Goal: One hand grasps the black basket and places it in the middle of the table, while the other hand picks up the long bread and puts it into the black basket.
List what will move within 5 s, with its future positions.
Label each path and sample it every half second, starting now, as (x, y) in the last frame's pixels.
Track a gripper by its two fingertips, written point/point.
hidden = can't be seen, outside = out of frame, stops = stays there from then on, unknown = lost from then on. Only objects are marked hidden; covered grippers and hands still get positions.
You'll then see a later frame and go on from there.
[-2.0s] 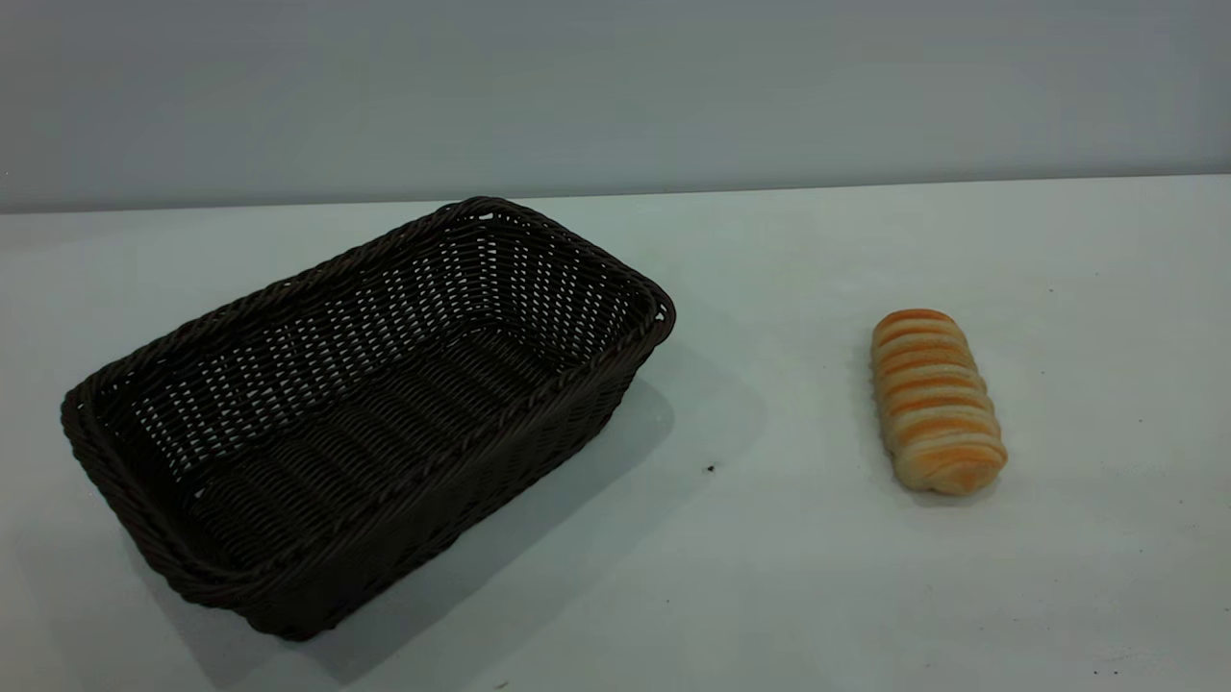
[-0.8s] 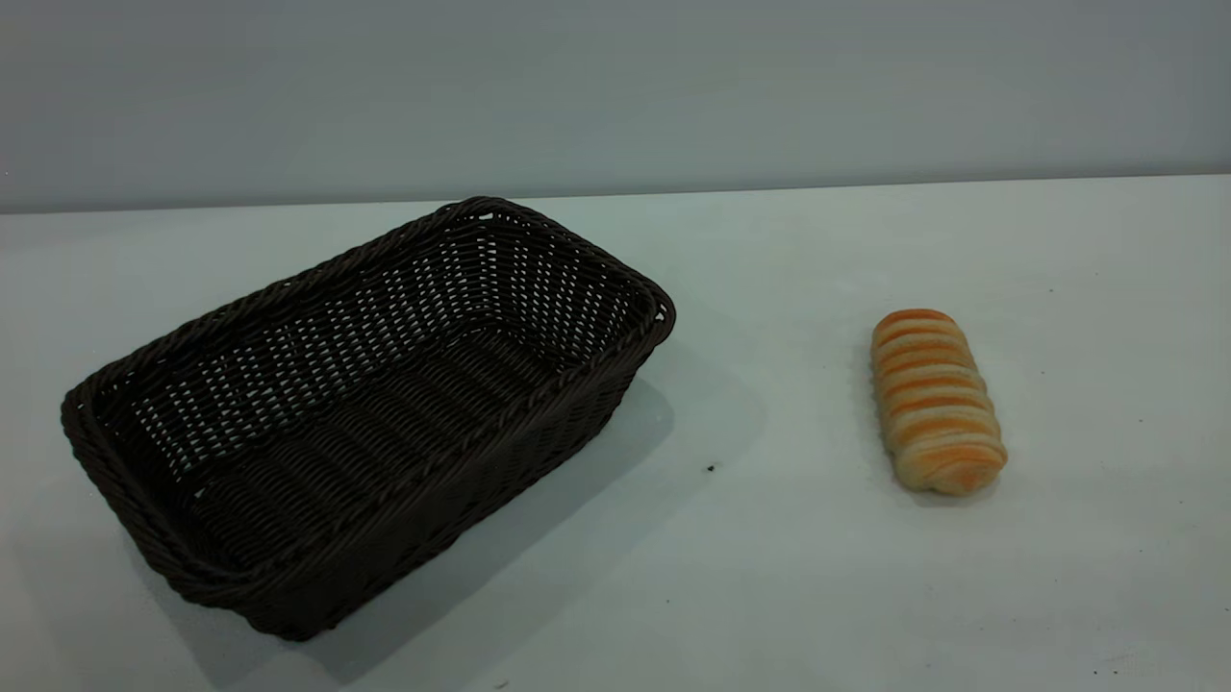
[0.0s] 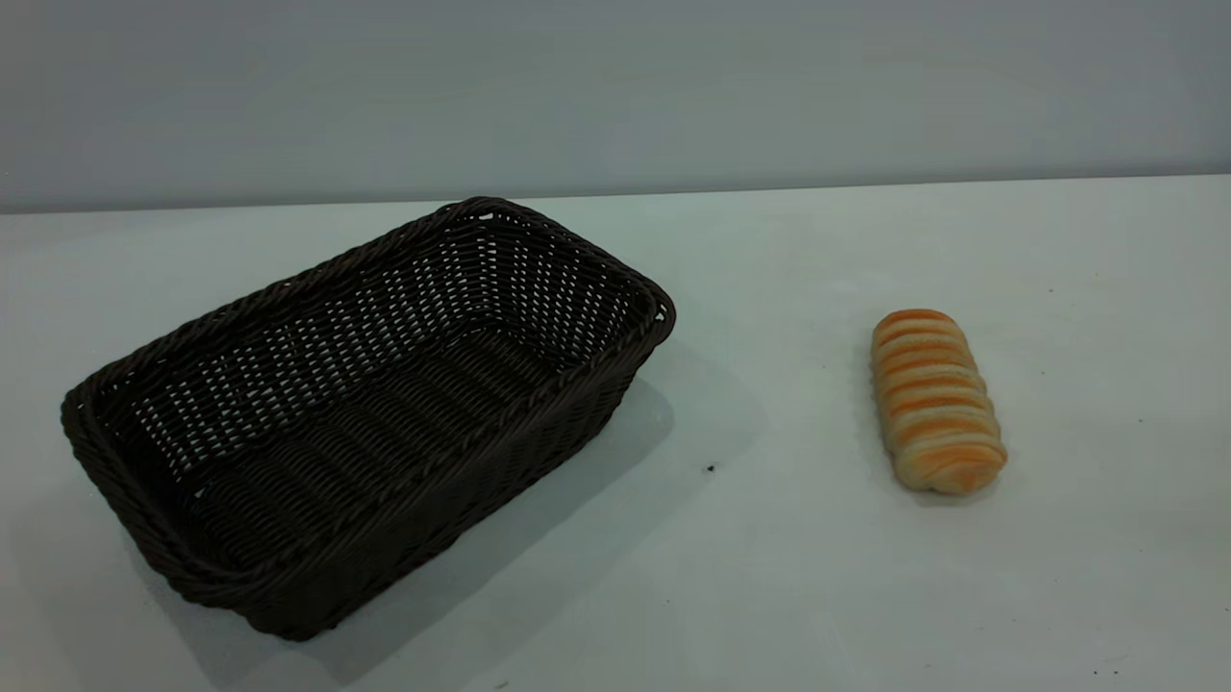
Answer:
black wicker basket: (365, 413) (365, 413) (365, 413) (365, 413) (365, 413) (365, 413) (384, 408) (425, 429) (441, 429) (480, 429) (519, 429)
robot's left gripper: outside outside outside outside/(88, 398) (4, 502)/(108, 429) (53, 500)/(149, 432) (170, 544)/(247, 494) (199, 514)/(220, 502) (187, 414)/(209, 410) (296, 358)/(317, 357) (323, 427)/(343, 425)

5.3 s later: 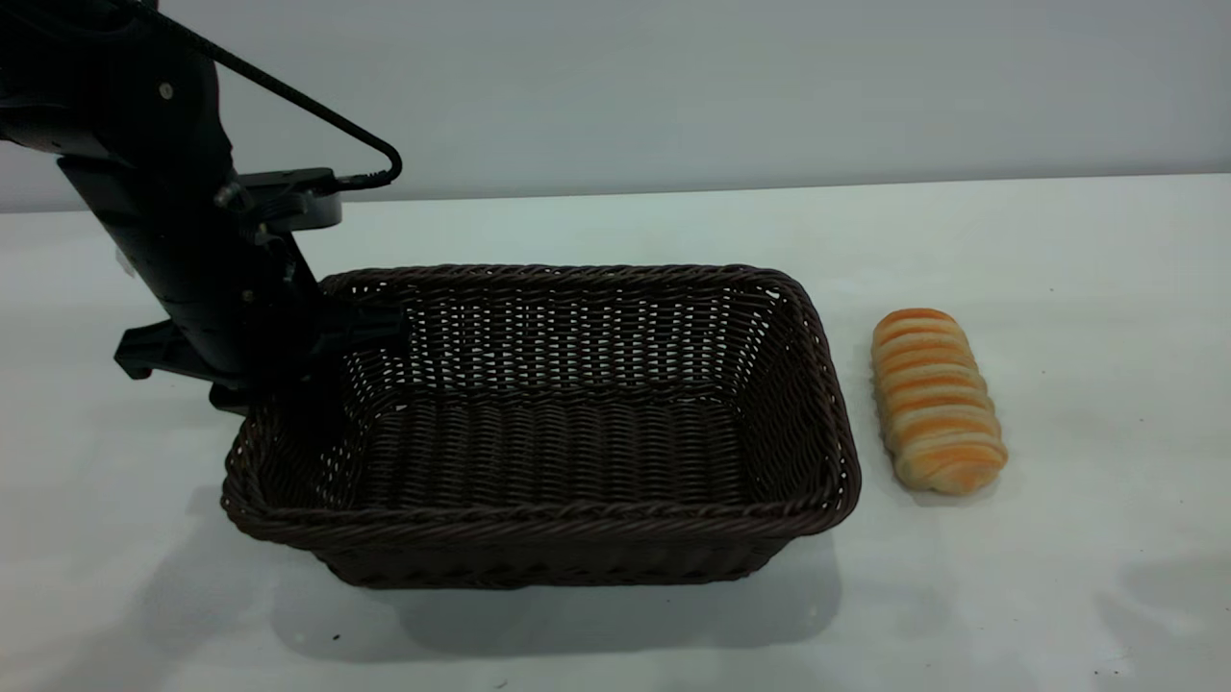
long ridged bread: (937, 402) (937, 402) (937, 402) (937, 402) (937, 402) (935, 397) (928, 379) (921, 361) (872, 189) (723, 142) (557, 340)
robot's left gripper: (322, 436)/(342, 434) (259, 458)/(350, 456) (215, 324)/(319, 318) outside outside outside outside outside outside outside outside
robot's right gripper: outside outside outside (1125, 319)/(1209, 344) (1025, 336)/(1096, 359) (931, 394)/(996, 407) (909, 440)/(971, 454) (944, 461)/(949, 462) (948, 158)/(952, 158) (631, 155)/(636, 155) (611, 383)/(615, 382)

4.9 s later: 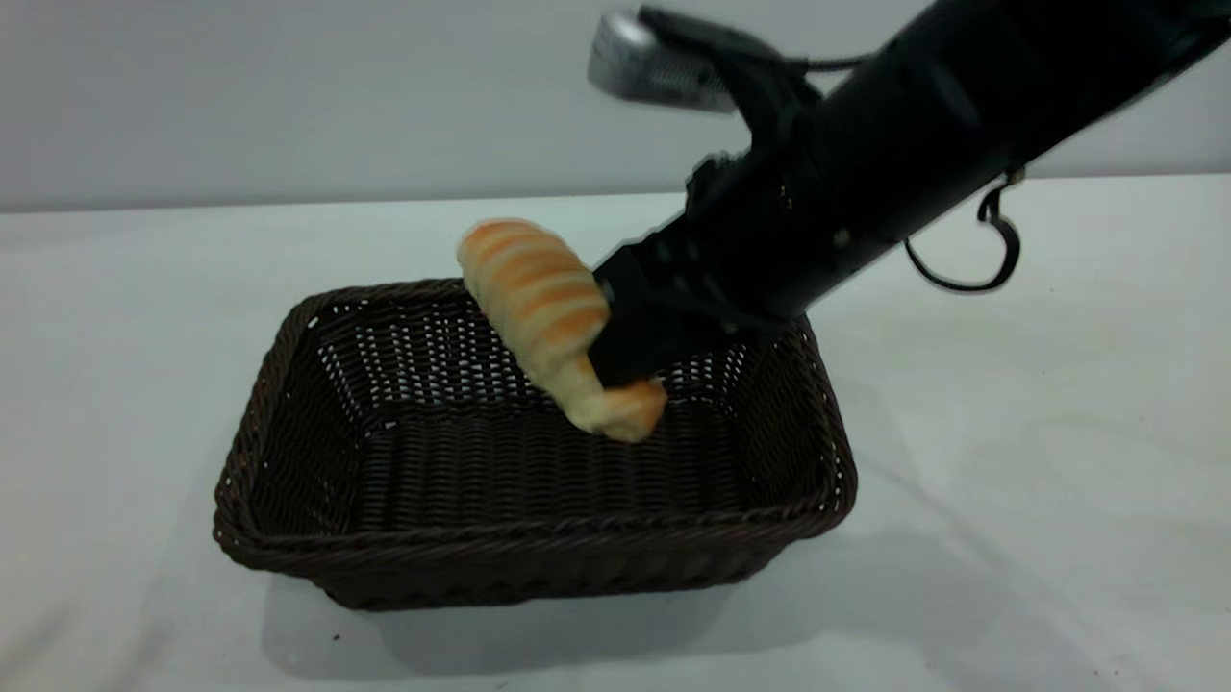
long ridged bread: (554, 329) (612, 439) (655, 437) (671, 434) stops
robot's right gripper: (607, 363)/(611, 362) (567, 376)/(624, 362) outside outside outside outside outside outside outside outside outside

